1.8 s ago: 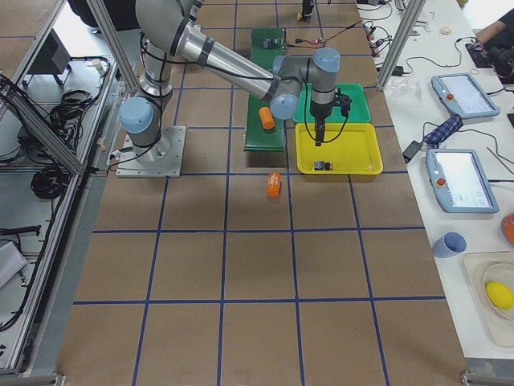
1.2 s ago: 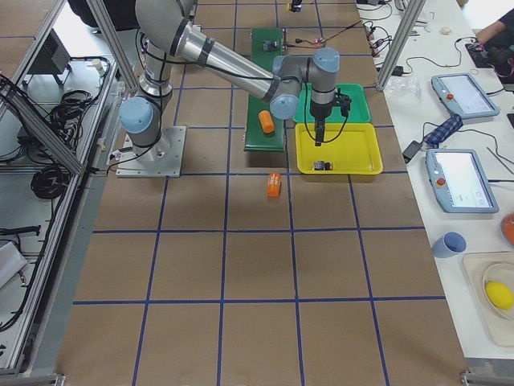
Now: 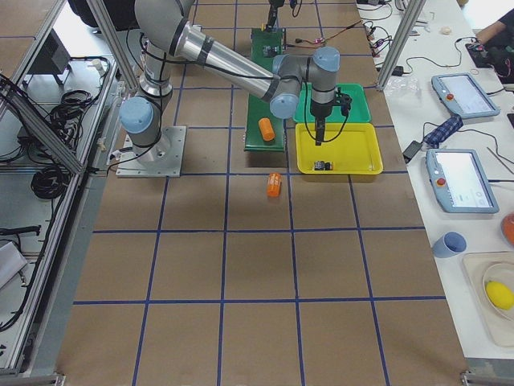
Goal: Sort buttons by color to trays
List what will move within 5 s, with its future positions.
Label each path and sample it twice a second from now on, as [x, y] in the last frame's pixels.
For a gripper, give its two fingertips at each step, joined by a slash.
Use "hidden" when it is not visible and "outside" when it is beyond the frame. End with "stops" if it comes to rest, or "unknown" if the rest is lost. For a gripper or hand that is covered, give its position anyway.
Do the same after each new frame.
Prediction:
orange cylinder: [266, 129] [266, 132] [266, 135] [266, 139] [267, 143] [273, 151] [280, 159] [286, 166] stops
green push button: hidden hidden [263, 91] [263, 92] [263, 95] [263, 97] [263, 100] [265, 102] [282, 99] [299, 95] [308, 100]
green push button: [271, 51] hidden hidden hidden hidden hidden hidden hidden hidden [271, 73] [271, 75]
robot's left gripper: [268, 28]/[268, 31] [271, 23]/[271, 29] [281, 1]/[282, 9] outside outside outside outside outside outside stops
robot's right gripper: [318, 130]/[319, 145] [315, 122]/[315, 138] [302, 92]/[303, 108] [291, 88]/[289, 103] [284, 84]/[283, 99] [278, 85]/[277, 100] [273, 92]/[271, 105] [268, 99]/[266, 108] [272, 100]/[271, 105] [306, 91]/[305, 97] [320, 100]/[320, 105]

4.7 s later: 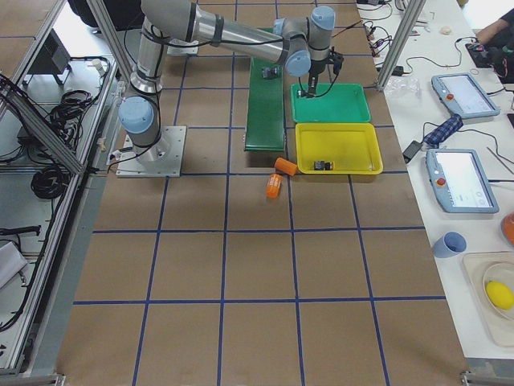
green push button: [305, 94] [310, 103] [315, 111] stops
green push button: [271, 73] [271, 76] [271, 79] [271, 82] [271, 84] [271, 87] [270, 90] [270, 94] [270, 97] [278, 97] [296, 98]
robot's right gripper: [316, 94]/[316, 99] [320, 102]/[319, 107] [320, 98]/[319, 109] [302, 82]/[300, 97] [283, 82]/[280, 97] [279, 81]/[277, 95] [273, 80]/[272, 93] [270, 83]/[270, 96] [270, 87]/[269, 100] [270, 94]/[270, 98] [296, 87]/[296, 92]

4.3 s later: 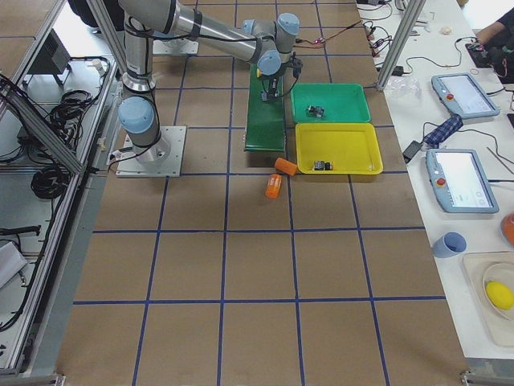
green push button: [270, 96] [287, 98] [305, 99] [322, 101] [329, 100] stops
yellow push button: [265, 73] [265, 76] [265, 78] [265, 81] [265, 84] [265, 87] [265, 90] [265, 93] [265, 95] stops
robot's right gripper: [270, 92]/[269, 99] [279, 93]/[279, 97] [314, 86]/[315, 91] [324, 92]/[325, 97] [322, 80]/[323, 94] [299, 71]/[297, 85] [275, 83]/[272, 96] [272, 82]/[270, 95] [271, 83]/[271, 97] [267, 88]/[267, 101] [266, 95]/[266, 101]

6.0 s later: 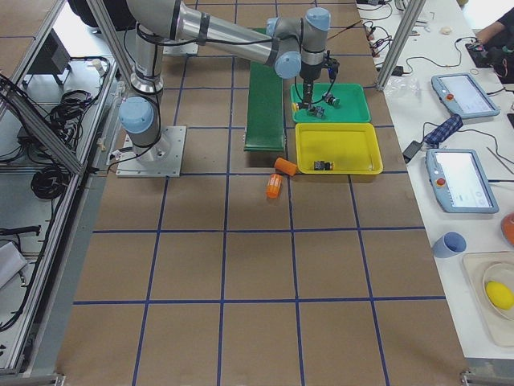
yellow push button: [302, 105] [317, 128] [321, 142] [320, 149] stops
robot's right gripper: [306, 103]/[306, 109] [320, 125]/[321, 131] [322, 136]/[324, 143] [320, 131]/[323, 146] [302, 93]/[304, 109] [269, 64]/[270, 80] [264, 65]/[266, 81] [266, 61]/[268, 77] stops

